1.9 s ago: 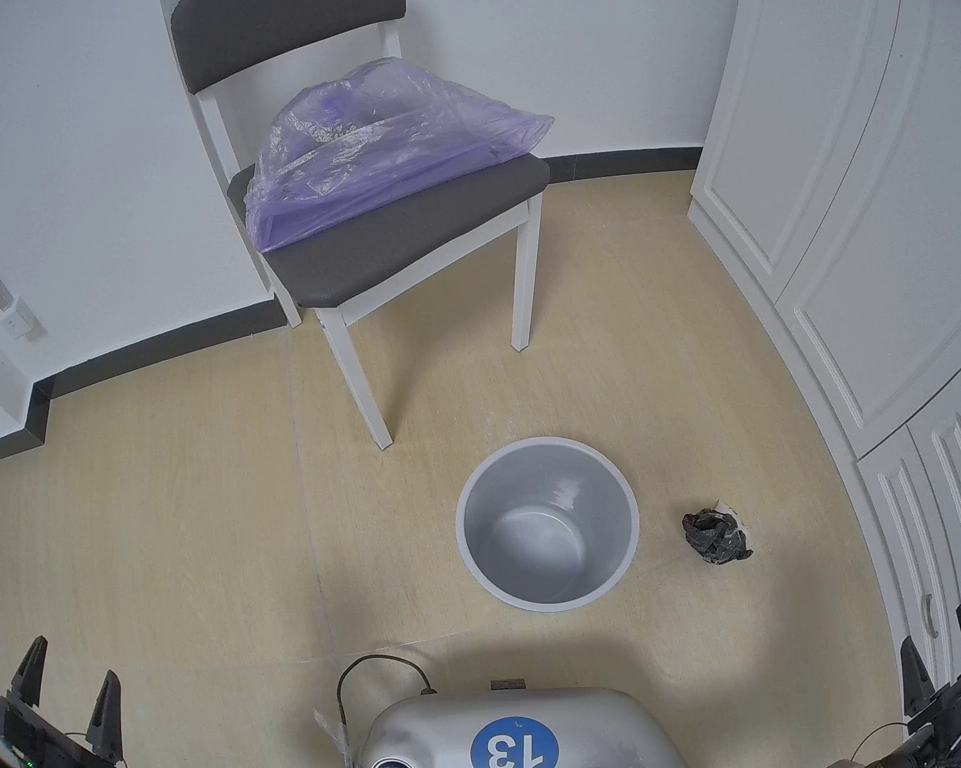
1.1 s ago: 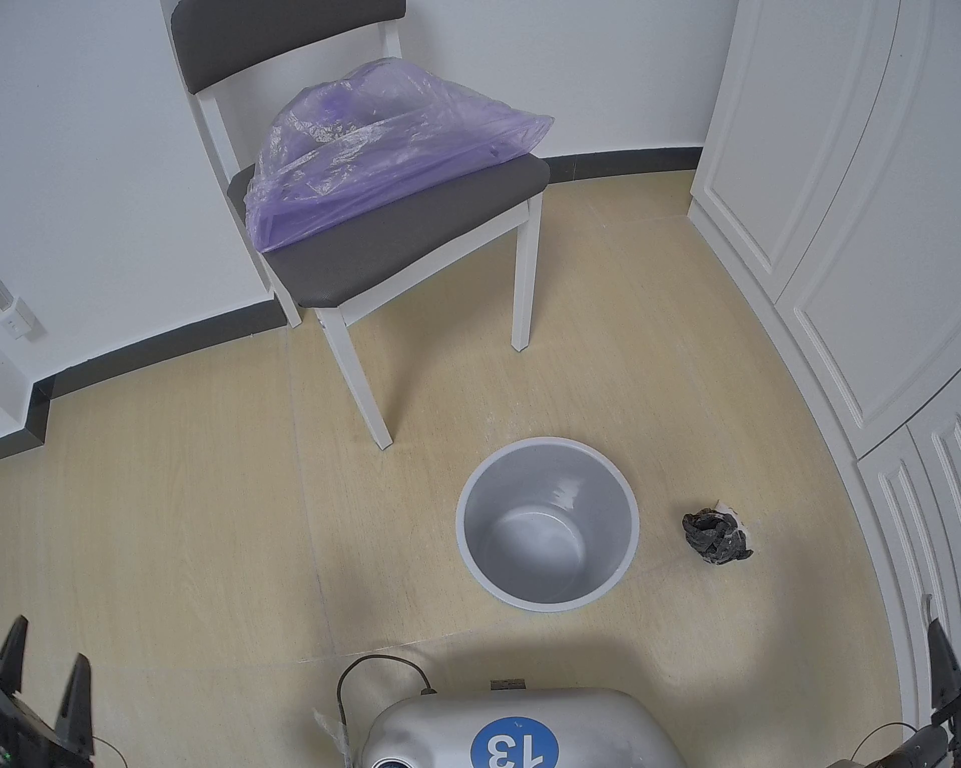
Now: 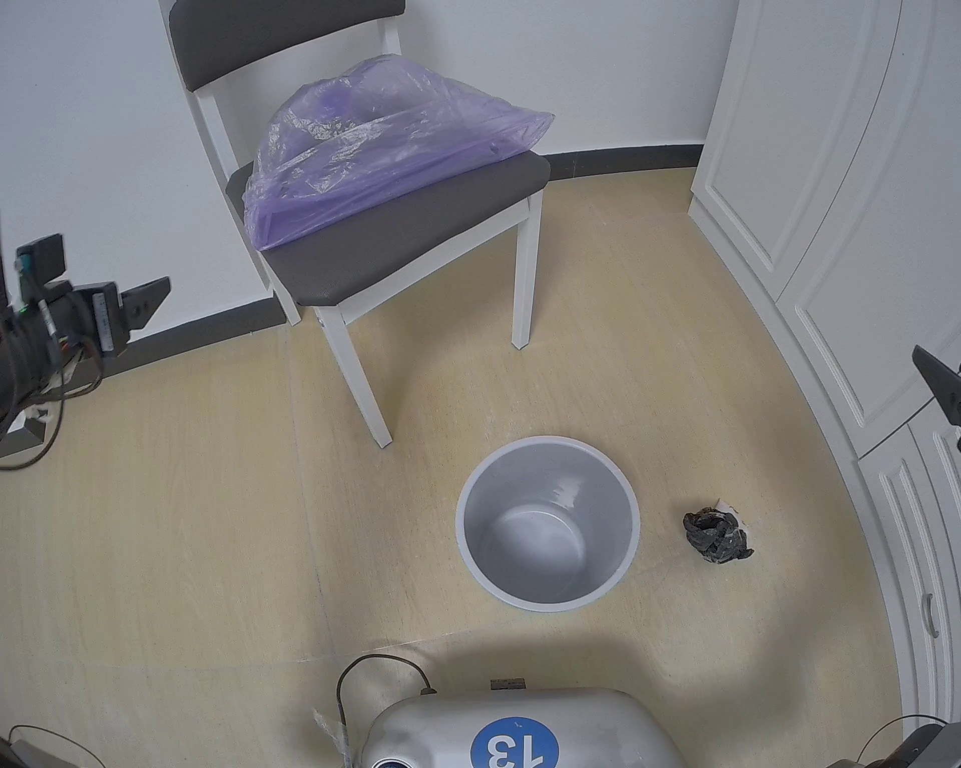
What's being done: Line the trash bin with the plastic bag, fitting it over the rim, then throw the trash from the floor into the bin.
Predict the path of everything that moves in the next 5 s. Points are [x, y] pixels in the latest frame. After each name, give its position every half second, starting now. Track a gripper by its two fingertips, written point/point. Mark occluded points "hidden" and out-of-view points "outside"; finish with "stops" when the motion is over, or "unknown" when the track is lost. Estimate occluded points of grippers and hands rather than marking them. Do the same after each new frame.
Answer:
gray trash bin: [547, 523] [547, 523] [550, 543] [551, 555] stops
robot's left gripper: [106, 287]/[181, 284] [154, 252]/[231, 247] [167, 275]/[244, 279] [176, 290]/[249, 296] [177, 299]/[248, 306] [177, 304]/[248, 311] [185, 295]/[257, 307] [196, 279]/[267, 290] [205, 269]/[272, 277] [248, 256]/[251, 256] [258, 219]/[262, 220]
robot's right gripper: [911, 352]/[956, 367] [863, 353]/[914, 369] [857, 359]/[908, 374] [852, 359]/[904, 372] [814, 342]/[871, 353] [822, 367]/[876, 373] [829, 359]/[882, 367] [830, 357]/[883, 365] [829, 358]/[881, 366] [824, 361]/[877, 367] [814, 371]/[868, 372]

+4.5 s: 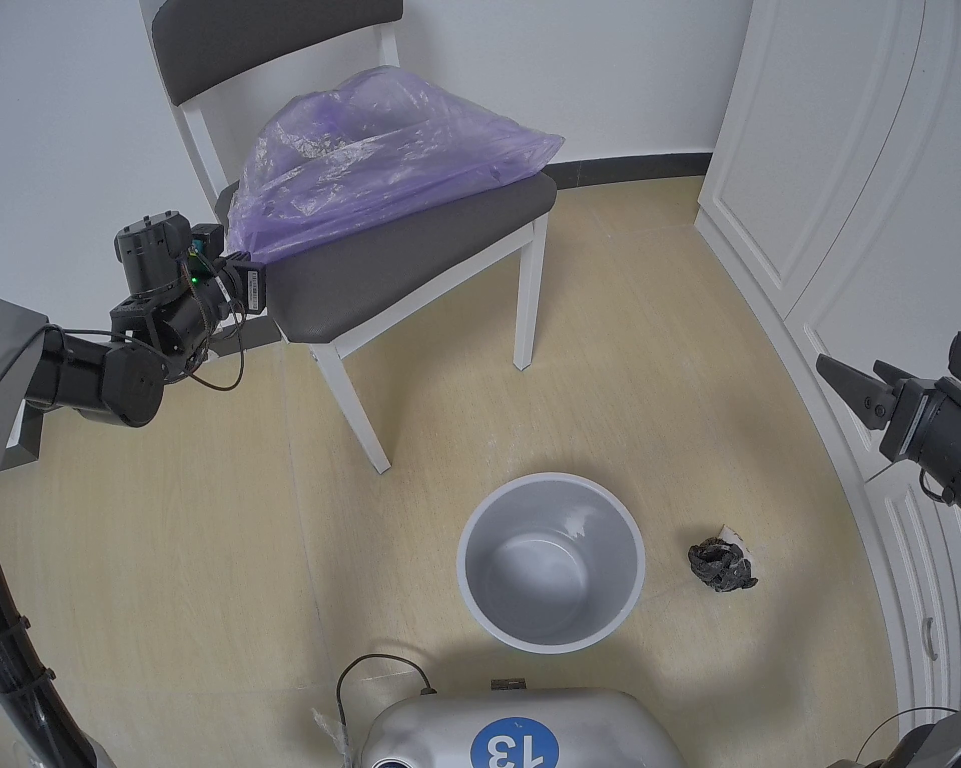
purple plastic bag: [374, 162] [371, 160] [367, 158] [359, 158] [342, 190] [342, 254] [362, 290] [386, 266] [410, 231] [435, 222] [453, 248]
robot's left gripper: [248, 256]/[251, 256] [258, 219]/[262, 220] [233, 182]/[238, 182] [206, 102]/[211, 102] outside outside outside outside outside outside outside
robot's right gripper: [824, 361]/[877, 367] [814, 371]/[868, 372] [852, 349]/[901, 353] [851, 372]/[899, 366] [796, 407]/[851, 395] [716, 452]/[778, 447] [687, 475]/[747, 473] [657, 521]/[721, 508] [670, 477]/[731, 474] [705, 431]/[758, 440] [683, 472]/[738, 472]

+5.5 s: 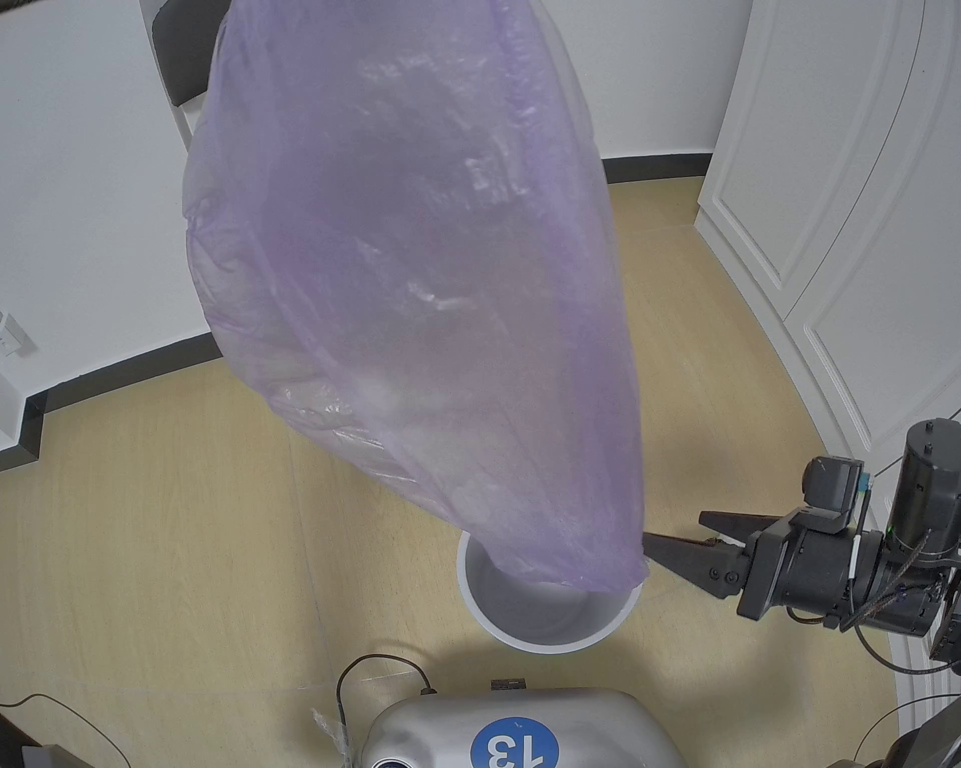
purple plastic bag: [425, 263] [440, 263] [480, 255] [503, 245] [495, 240] [503, 263] [510, 285] [527, 359] [543, 433] [557, 494] [567, 506]
robot's left gripper: outside outside outside outside outside outside [336, 23]/[344, 24] [329, 258]/[336, 261] [338, 421]/[344, 425] [456, 467]/[462, 469] [548, 477]/[553, 479]
robot's right gripper: [643, 548]/[702, 526] [632, 570]/[692, 543] [626, 499]/[678, 501] [631, 492]/[684, 498] [664, 497]/[666, 497] [686, 476]/[688, 477] [709, 479]/[712, 479] [729, 473]/[732, 472] [737, 508]/[739, 507] [696, 553]/[699, 551] [688, 577]/[691, 574]

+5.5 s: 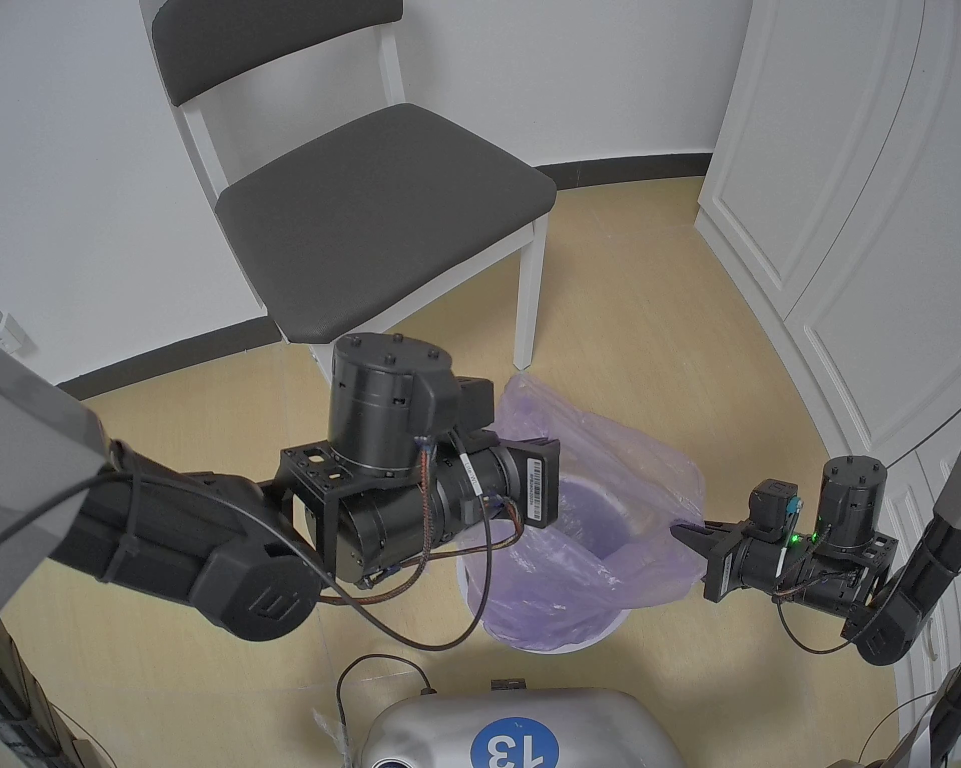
purple plastic bag: [577, 517] [571, 536] [562, 545] [580, 543] [586, 549] [582, 535] [571, 527] [562, 523] [578, 520] [590, 525] [566, 527]
robot's left gripper: [555, 448]/[559, 448] [540, 501]/[545, 502] [530, 567]/[534, 568] [560, 563]/[563, 564] [568, 571]/[571, 571] [554, 536]/[556, 536] [489, 522]/[492, 523] [452, 524]/[455, 525] [494, 498]/[497, 498] [491, 507]/[494, 507] [442, 512]/[444, 513]
robot's right gripper: [672, 529]/[675, 527] [668, 568]/[670, 566] [667, 589]/[670, 587] [685, 576]/[687, 574] [693, 577]/[696, 575] [684, 556]/[687, 554] [661, 499]/[664, 498] [661, 500]/[664, 498] [713, 515]/[716, 514] [711, 520]/[714, 518] [681, 534]/[683, 532]

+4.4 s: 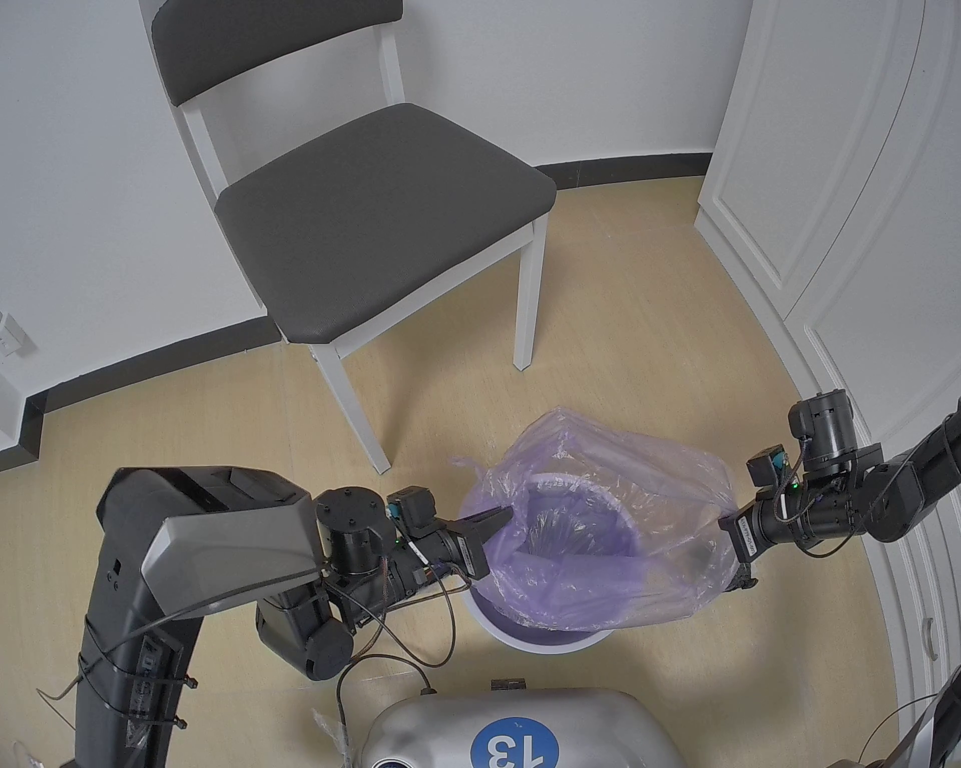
purple plastic bag: [596, 525] [568, 525] [566, 536] [562, 542] [557, 549] stops
robot's left gripper: [505, 512]/[508, 513] [443, 519]/[446, 520] [453, 521]/[456, 522] [449, 577]/[452, 579] [455, 557]/[458, 559] [439, 551]/[442, 552] [438, 541]/[441, 542] [439, 541]/[442, 542] [439, 540]/[441, 542] [437, 536]/[440, 538] [438, 529]/[440, 530]
robot's right gripper: [719, 522]/[722, 520] [684, 530]/[686, 528] [685, 568]/[688, 565] [699, 607]/[701, 605] [688, 597]/[690, 595] [679, 578]/[681, 576] [669, 587]/[698, 566] [652, 581]/[708, 533] [587, 524]/[645, 476] [611, 492]/[619, 486] [623, 463]/[626, 462]

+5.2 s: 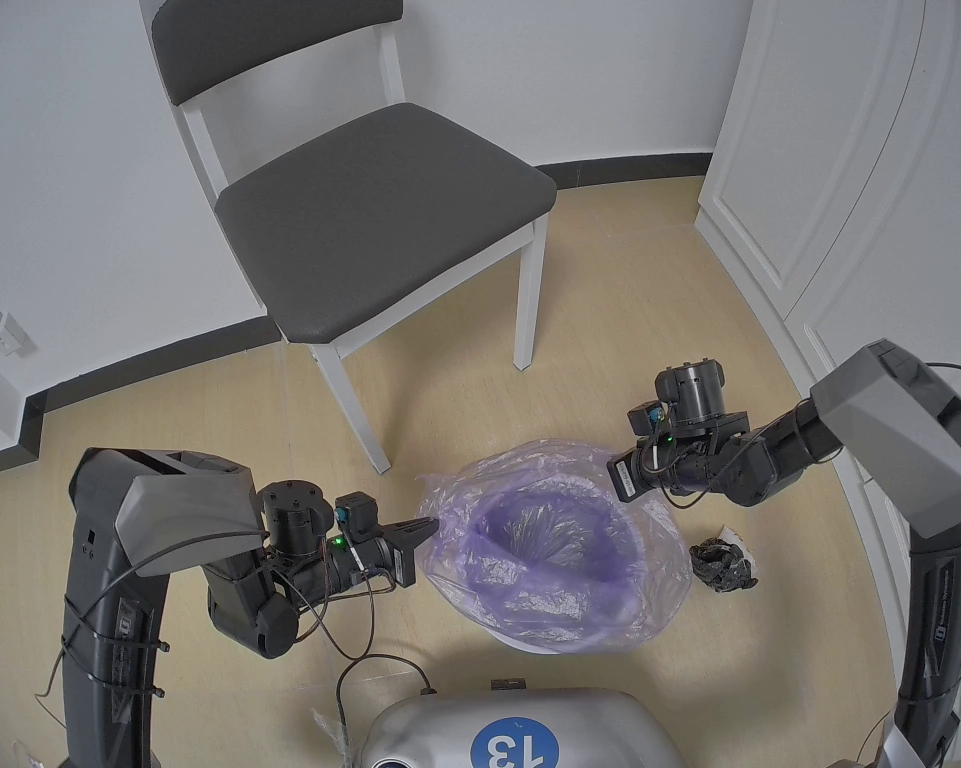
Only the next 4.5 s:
purple plastic bag: [554, 548] [559, 557] [564, 566] [568, 573] [567, 578] [561, 577] [555, 559] [544, 506] [540, 496] [539, 494]
gray trash bin: [551, 562] [552, 565] [552, 567] [556, 573] [558, 578] [555, 576] [551, 556] [546, 504] [545, 494] [545, 492]
robot's left gripper: [436, 525]/[439, 526] [436, 529]/[439, 531] [444, 556]/[446, 557] [454, 566]/[457, 567] [450, 567]/[453, 568] [443, 549]/[446, 550] [422, 530]/[424, 531] [412, 515]/[415, 517] stops
robot's right gripper: [612, 462]/[615, 461] [603, 488]/[606, 487] [610, 493]/[613, 492] [625, 491]/[628, 490] [616, 495]/[647, 481] [629, 482]/[687, 455] [654, 508]/[715, 475] [659, 545]/[713, 498] [625, 572]/[673, 519] [638, 551]/[645, 543]

